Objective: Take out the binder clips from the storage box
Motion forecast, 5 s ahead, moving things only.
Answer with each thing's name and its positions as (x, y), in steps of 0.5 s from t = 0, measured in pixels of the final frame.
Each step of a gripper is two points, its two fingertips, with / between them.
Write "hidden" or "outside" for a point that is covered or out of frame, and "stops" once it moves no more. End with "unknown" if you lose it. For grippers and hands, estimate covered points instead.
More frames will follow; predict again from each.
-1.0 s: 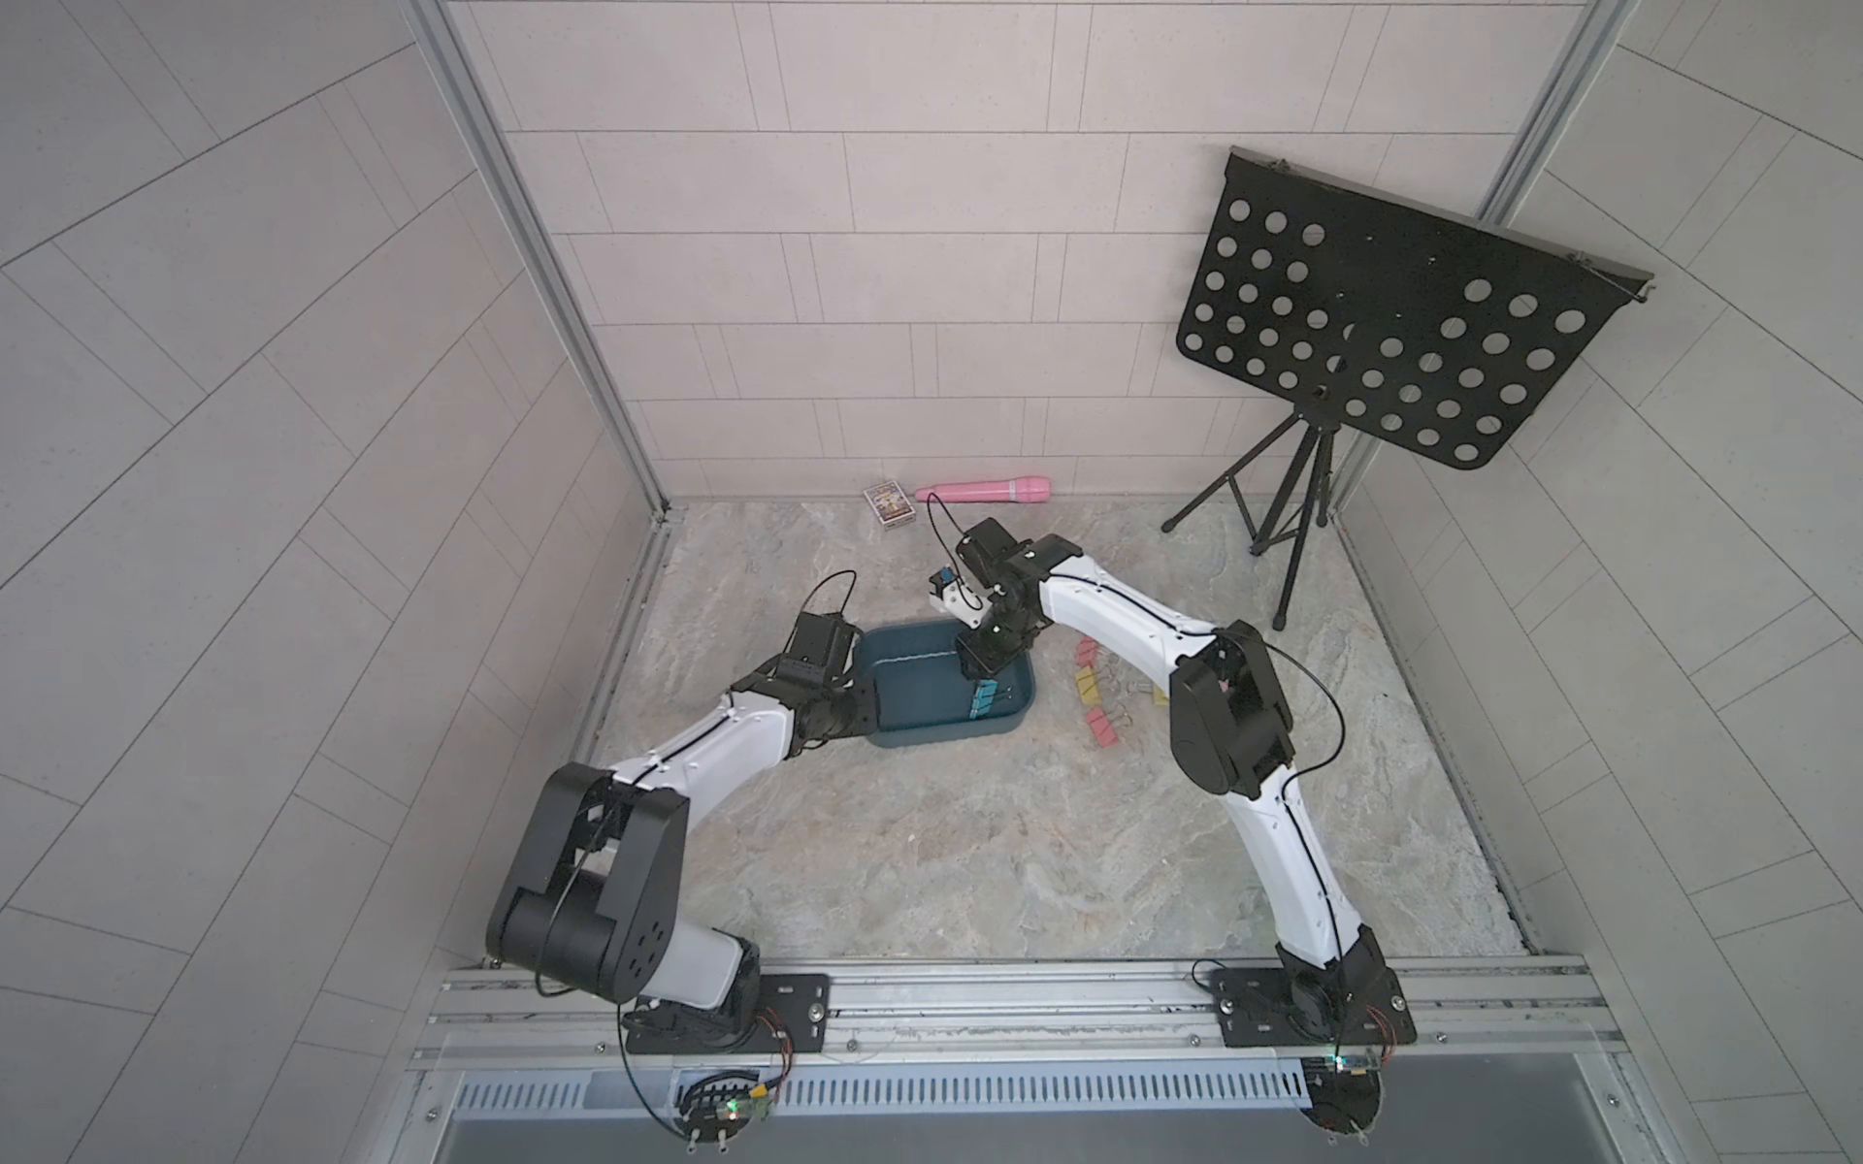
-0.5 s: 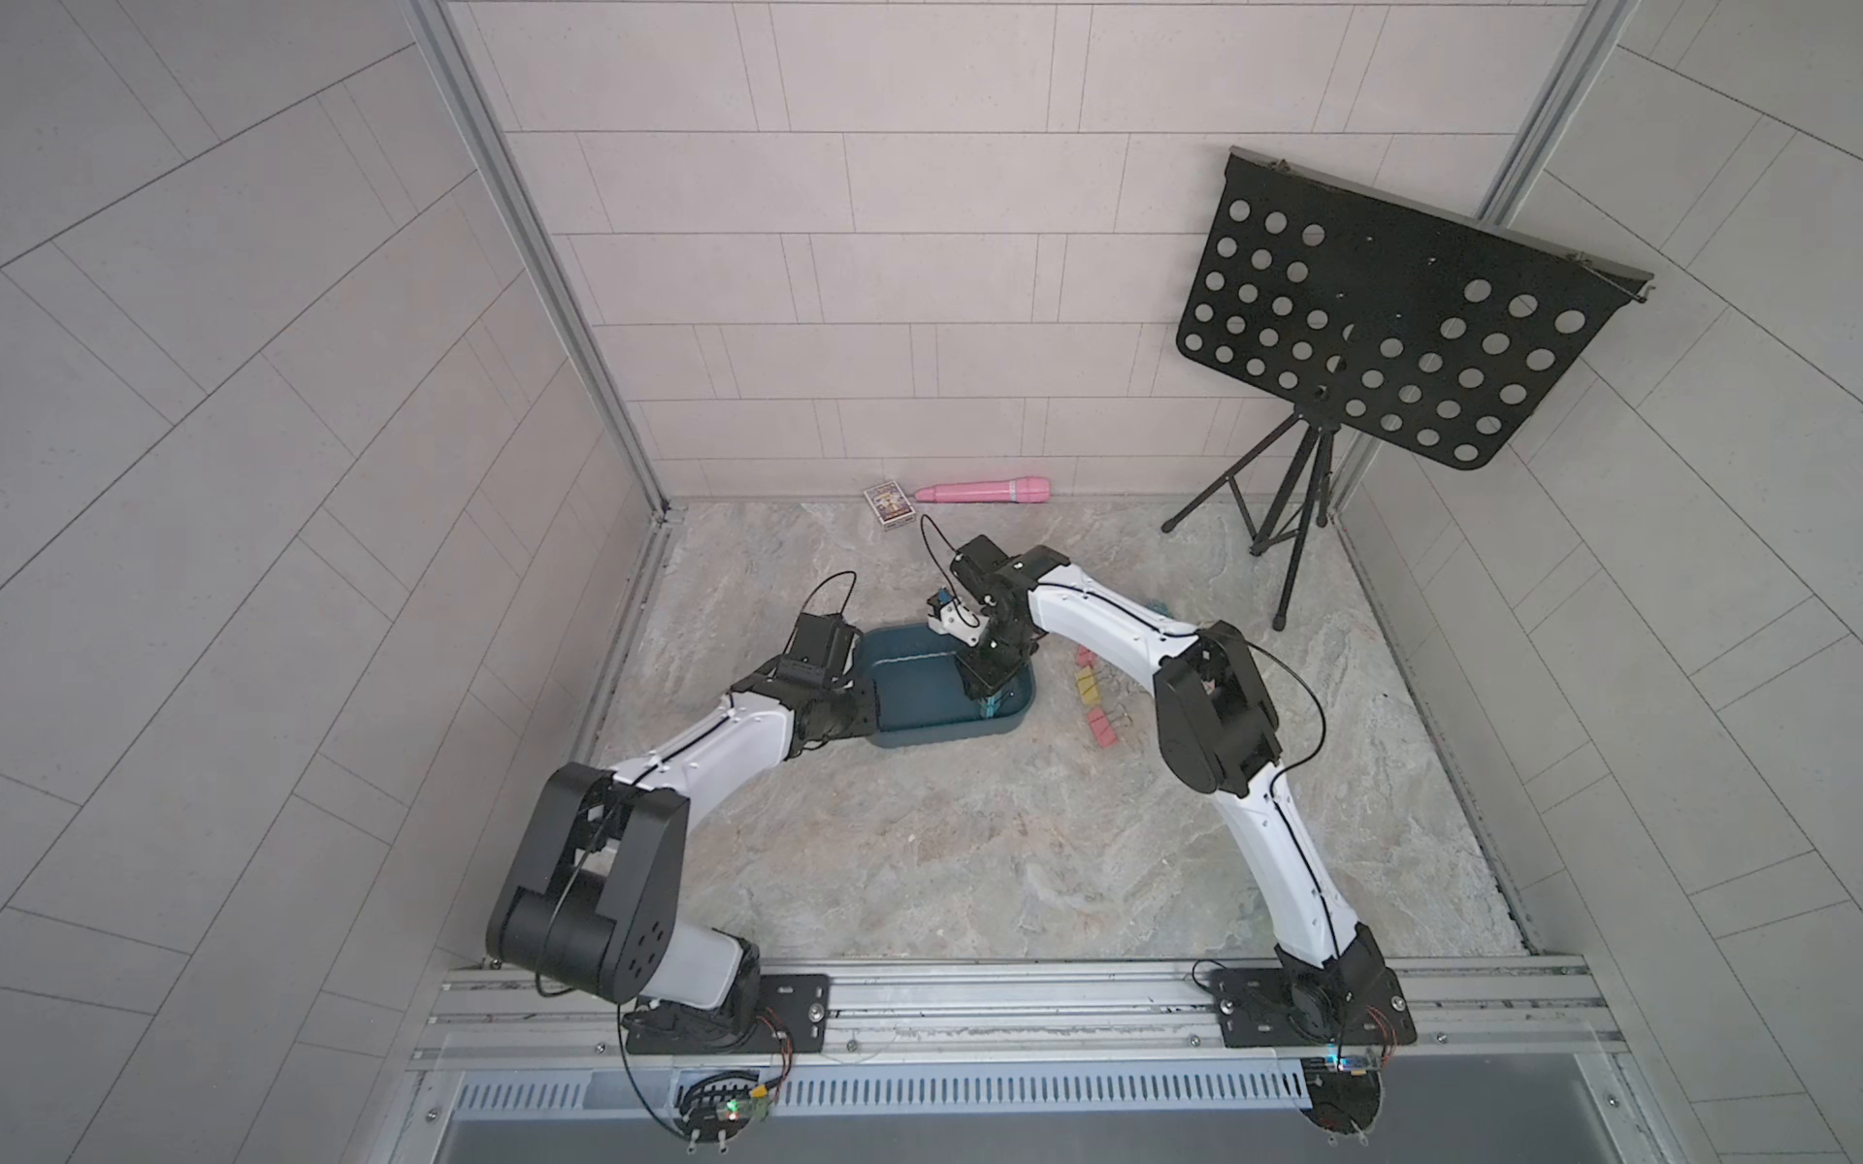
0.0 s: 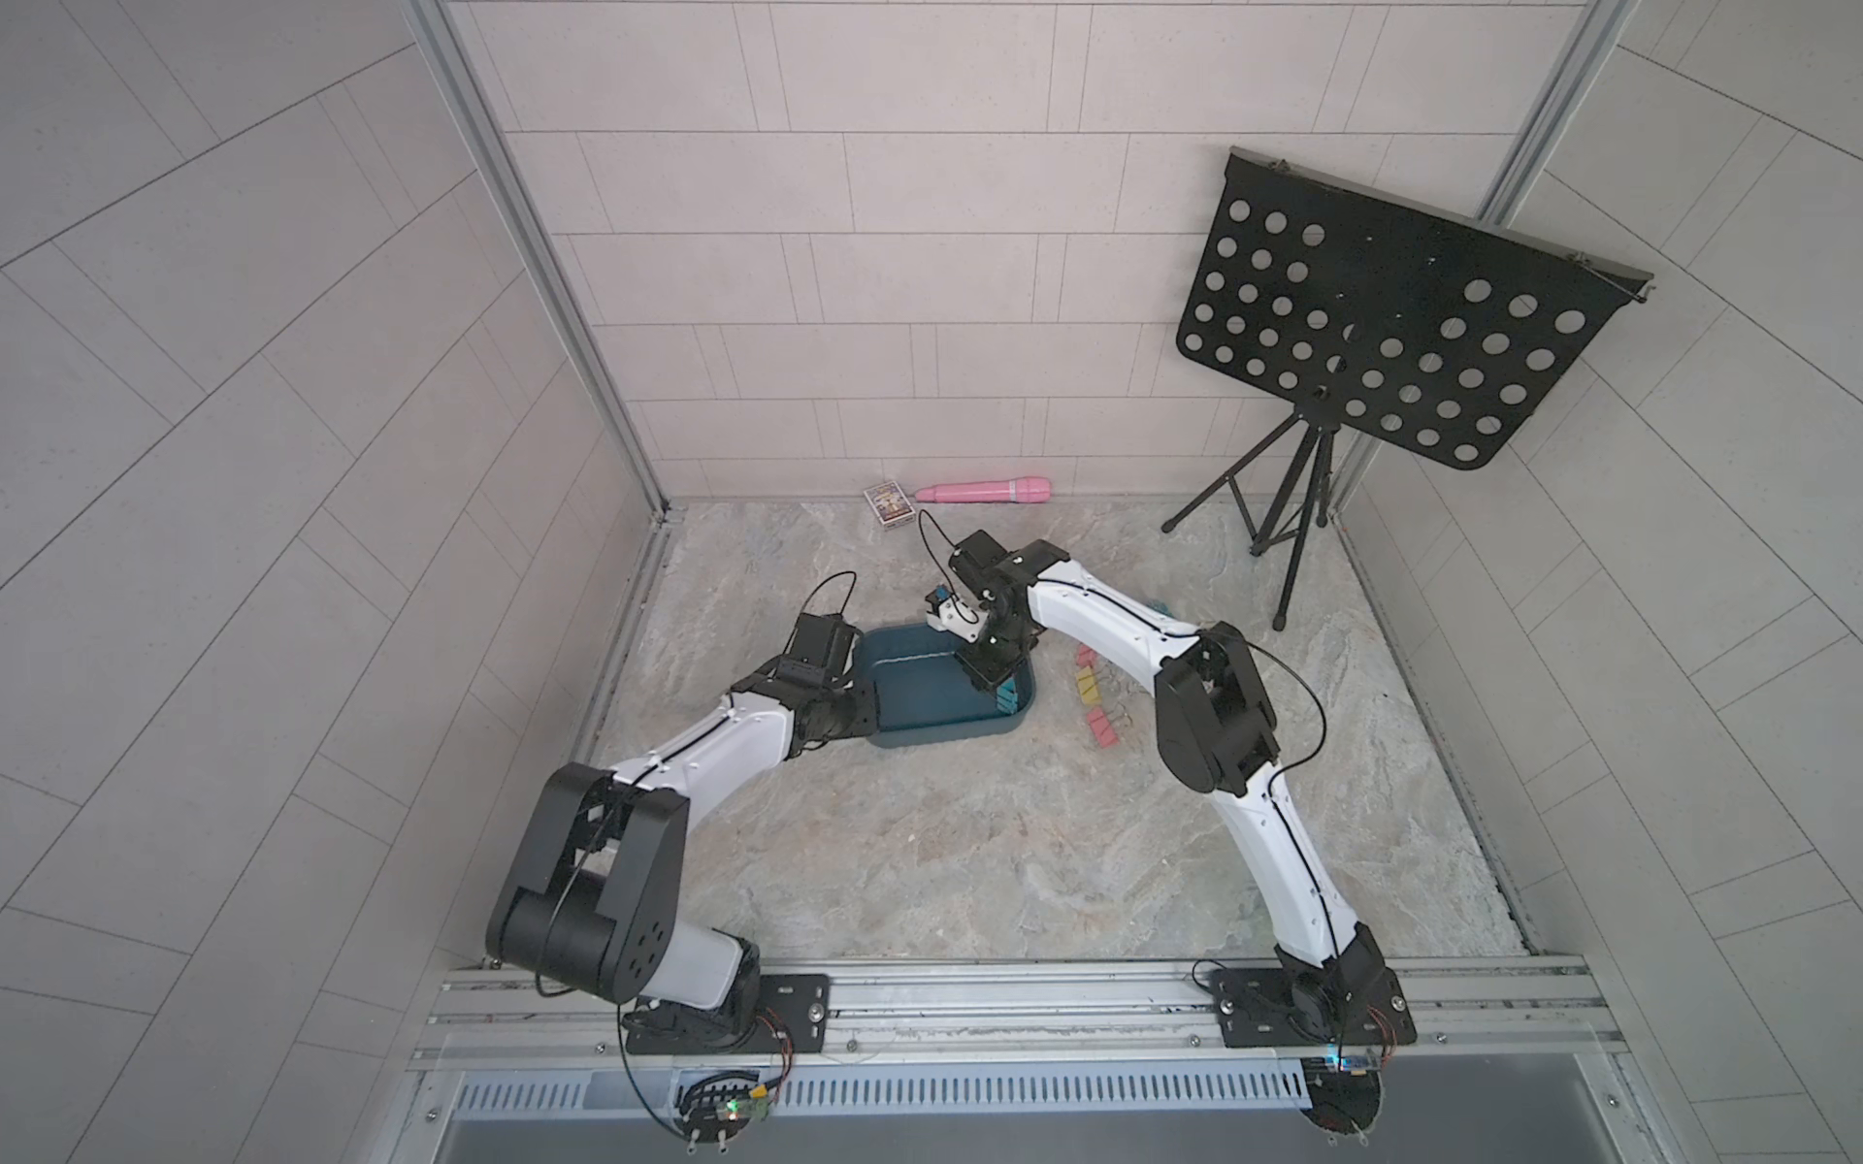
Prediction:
teal binder clip: (1004, 693) (999, 682) (1000, 667) (1011, 646) (1022, 626) (1093, 643) (1151, 665) (1159, 699) (1161, 716) stops
right gripper: (987, 690)/(998, 681) (981, 677)/(993, 668) (985, 660)/(994, 650) (1002, 635)/(1003, 623) (1019, 611)/(1013, 597) (1095, 631)/(1089, 614) (1158, 653)/(1152, 635) (1169, 685)/(1163, 670) (1172, 702)/(1167, 687) stops

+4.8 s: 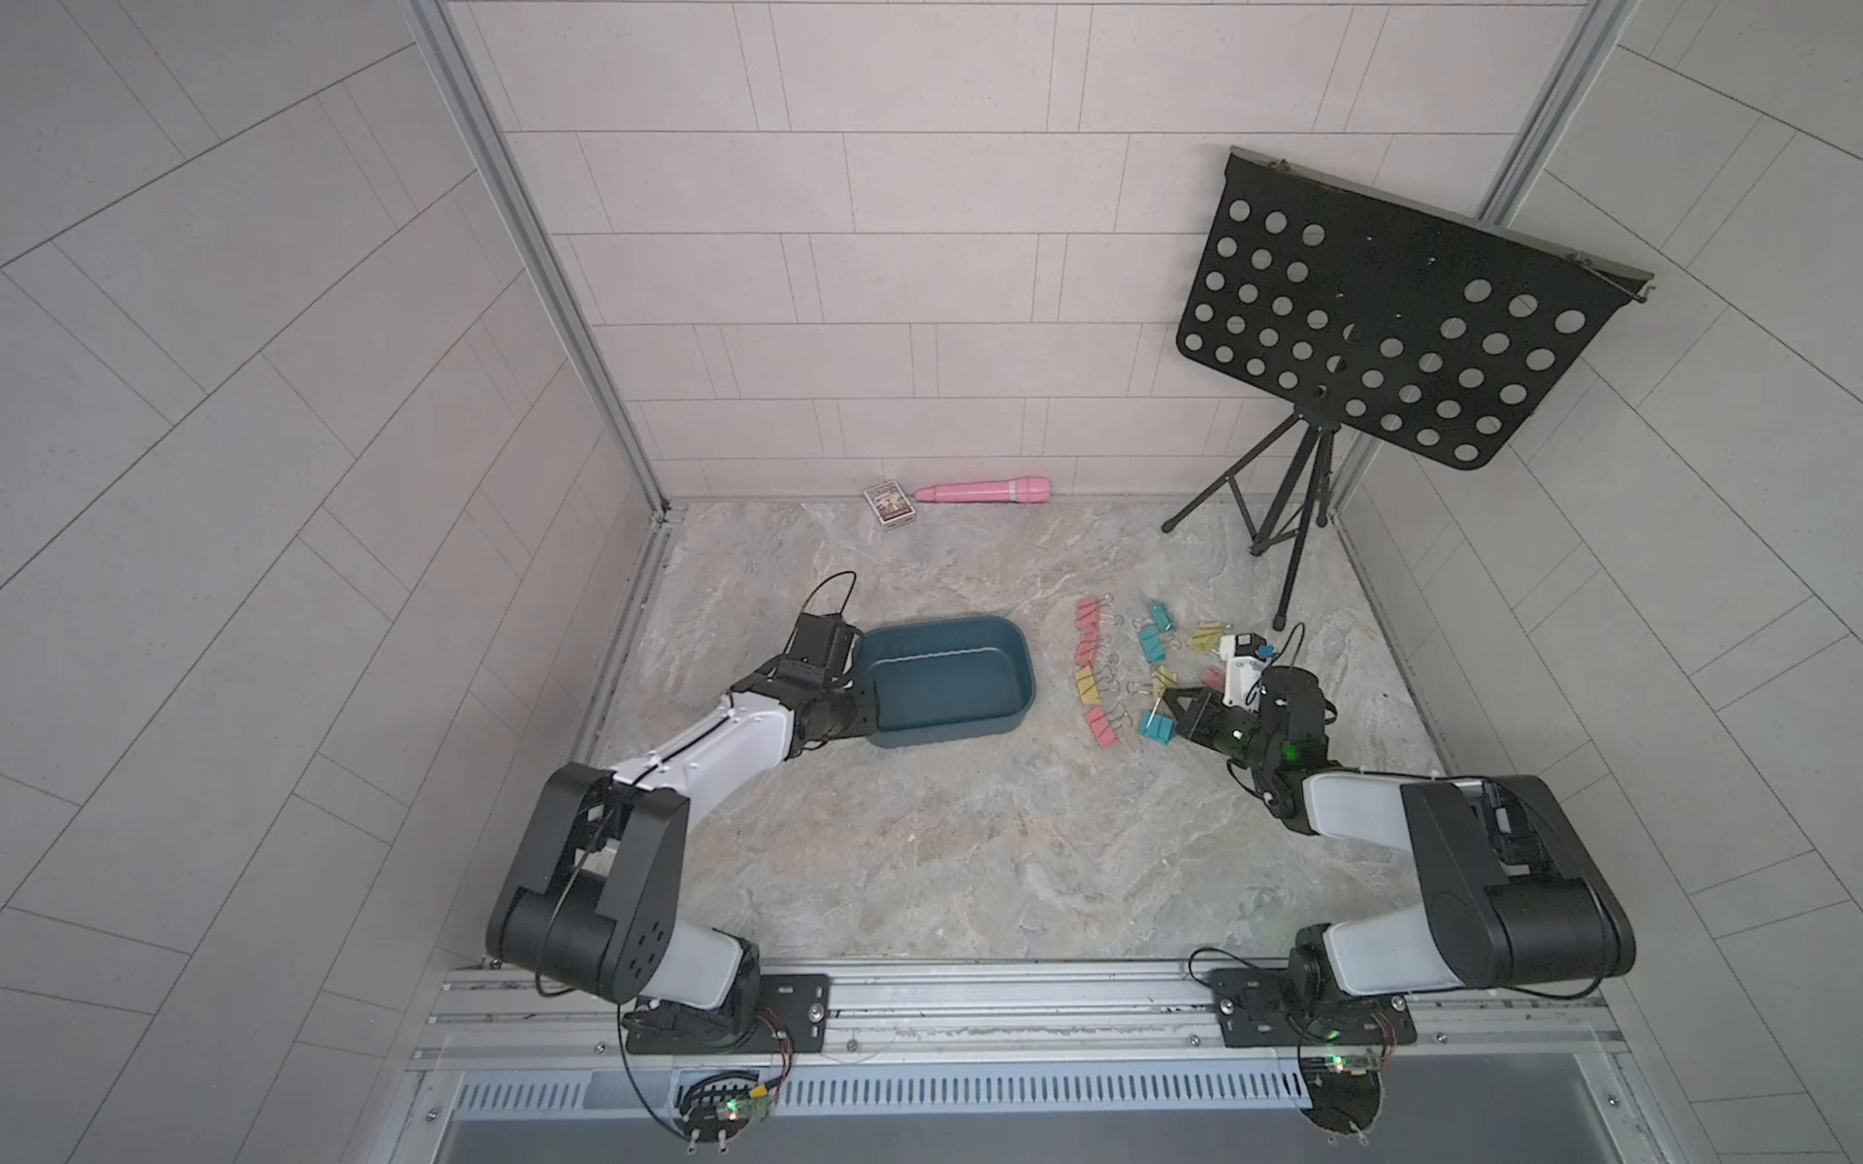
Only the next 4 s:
left gripper: (876, 707)/(862, 710) (876, 707)/(862, 710) (876, 707)/(858, 710) (869, 705)/(838, 709) (840, 699)/(792, 707) (805, 689)/(756, 701) stops
right gripper: (1170, 710)/(1164, 695) (1173, 716)/(1161, 693) (1184, 716)/(1170, 689) (1200, 716)/(1185, 686) (1221, 707)/(1210, 673) (1230, 697)/(1225, 662) (1226, 706)/(1224, 669) (1215, 703)/(1215, 665) (1204, 699)/(1207, 661)

